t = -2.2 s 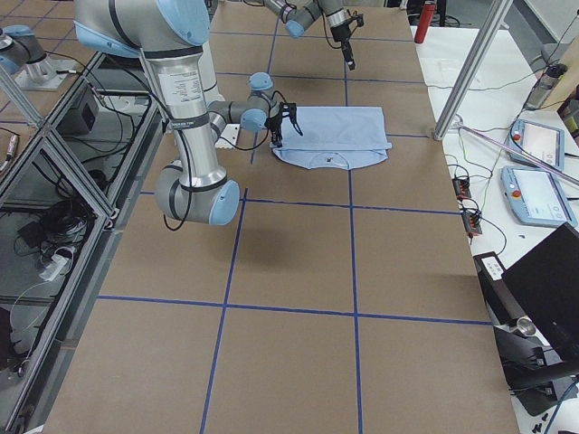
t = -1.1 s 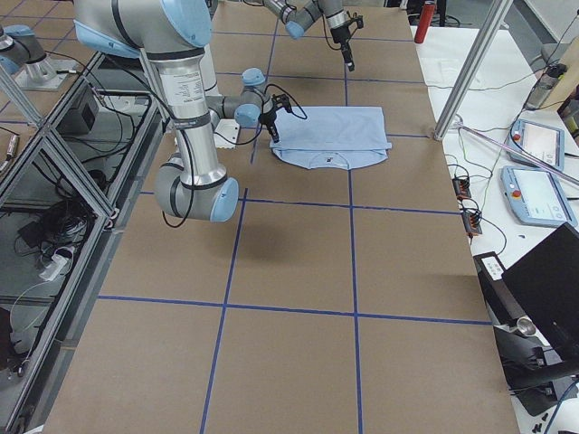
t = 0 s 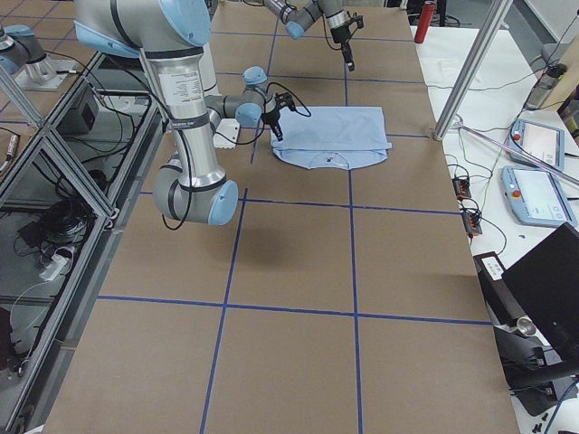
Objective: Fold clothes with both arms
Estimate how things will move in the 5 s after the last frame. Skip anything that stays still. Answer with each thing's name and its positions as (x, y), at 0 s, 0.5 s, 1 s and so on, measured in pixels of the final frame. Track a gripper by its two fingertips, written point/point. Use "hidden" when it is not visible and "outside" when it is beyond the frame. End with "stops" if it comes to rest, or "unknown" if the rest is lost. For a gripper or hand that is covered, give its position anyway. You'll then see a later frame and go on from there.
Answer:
robot's right gripper: (281, 140)/(281, 140) (277, 156)/(277, 156) (266, 163)/(266, 163) (266, 157)/(266, 157) (268, 149)/(266, 158) (270, 149)/(265, 159) (272, 150)/(263, 161) (273, 154)/(264, 164) (272, 156)/(264, 164) (270, 157)/(268, 159) (270, 150)/(269, 151)

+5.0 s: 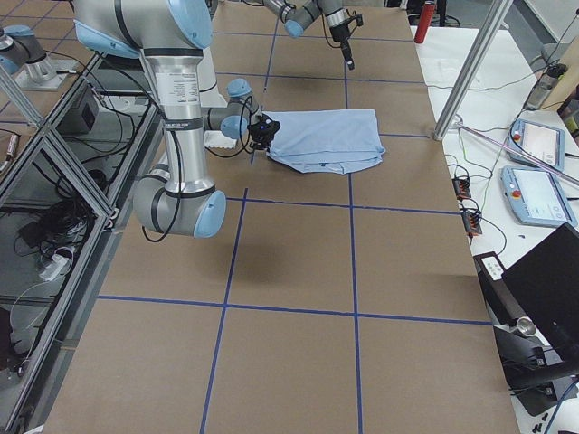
light blue shirt: (324, 141) (322, 141) (320, 141) (318, 142) (318, 142) (318, 142) (318, 141) (318, 139) (324, 140) (331, 141) (338, 140)
robot's left gripper: (353, 67)/(353, 70) (335, 74)/(337, 75) (295, 89)/(299, 91) (269, 103)/(273, 107) (261, 108)/(264, 113) (260, 112)/(261, 113) (259, 103)/(259, 103) (277, 83)/(277, 83) (322, 77)/(322, 77) (340, 84)/(341, 84) (367, 90)/(367, 90)
robot's right gripper: (270, 151)/(269, 152) (264, 143)/(264, 144) (259, 144)/(258, 144) (258, 143)/(257, 144) (258, 143)/(257, 143) (258, 143)/(258, 143) (258, 141)/(257, 141) (270, 130)/(269, 131) (315, 125)/(315, 125) (342, 131)/(341, 132) (367, 147)/(366, 150)

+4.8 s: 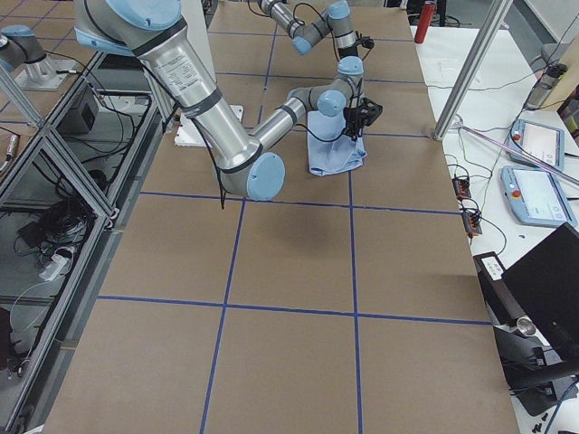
light blue shirt: (337, 141) (341, 139) (346, 137) stops
robot's left gripper: (357, 90)/(357, 90) (374, 80)/(377, 84) (370, 50)/(371, 57) (367, 0)/(362, 9) outside outside outside outside stops
robot's right gripper: (355, 140)/(355, 141) (386, 156)/(383, 168) (398, 173)/(393, 194) (397, 209)/(398, 236) (364, 250)/(368, 280) (335, 255)/(338, 285) (333, 253)/(336, 283) (334, 248)/(338, 277) (332, 249)/(336, 278) (327, 253)/(330, 283) (327, 253)/(330, 283)

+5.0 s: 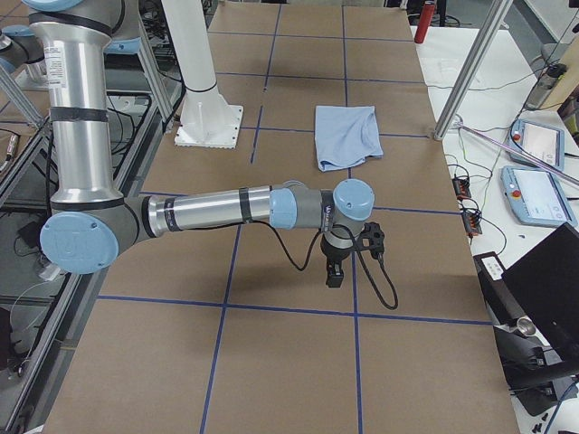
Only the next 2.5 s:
robot's right gripper: (327, 253)/(330, 283) (322, 248)/(325, 279) (321, 244)/(324, 274) (320, 249)/(323, 279) (318, 255)/(320, 285) (316, 259)/(317, 290)

